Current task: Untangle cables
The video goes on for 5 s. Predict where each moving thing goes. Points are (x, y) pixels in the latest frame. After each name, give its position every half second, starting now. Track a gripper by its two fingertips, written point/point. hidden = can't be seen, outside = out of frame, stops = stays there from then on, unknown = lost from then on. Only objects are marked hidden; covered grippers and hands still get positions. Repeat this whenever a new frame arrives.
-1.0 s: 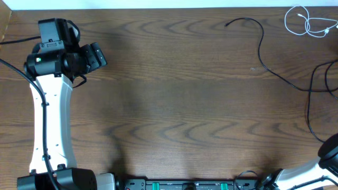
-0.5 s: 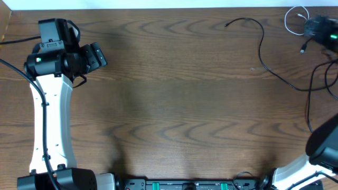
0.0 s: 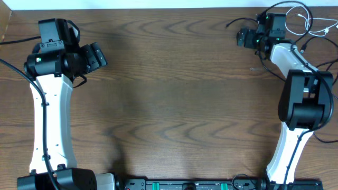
black cable: (302, 77) (304, 77) (305, 77) (307, 79) (315, 84) (322, 88) stops
robot's left gripper: (78, 68)/(102, 58) (78, 68)/(102, 58) (78, 69)/(102, 58) (79, 70)/(102, 60) (79, 70)/(102, 60) (79, 71)/(102, 60) (83, 64)/(108, 57) (80, 67)/(109, 61) stops
robot's right gripper: (238, 35)/(258, 38) (239, 35)/(260, 39) (256, 41)/(272, 48) (258, 46)/(259, 46) (332, 33)/(332, 33) outside (298, 31)/(324, 36) (265, 63)/(296, 61) (273, 72)/(308, 68) (268, 78)/(302, 74) (256, 97)/(288, 89)

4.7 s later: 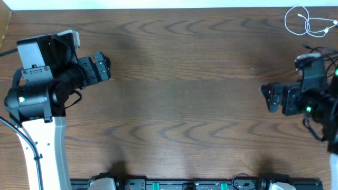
robot's left gripper: (80, 68)/(109, 61) (80, 68)/(109, 61) (80, 68)/(109, 61) (80, 68)/(109, 61) (80, 68)/(109, 61) (80, 68)/(109, 61) (78, 71)/(108, 64) (72, 81)/(108, 78) (83, 109)/(115, 106) (90, 103)/(121, 104) (96, 110)/(124, 110)
robot's right gripper: (262, 87)/(294, 82) (254, 97)/(286, 89) (255, 101)/(290, 94) (249, 104)/(281, 97) (246, 108)/(276, 103) stops

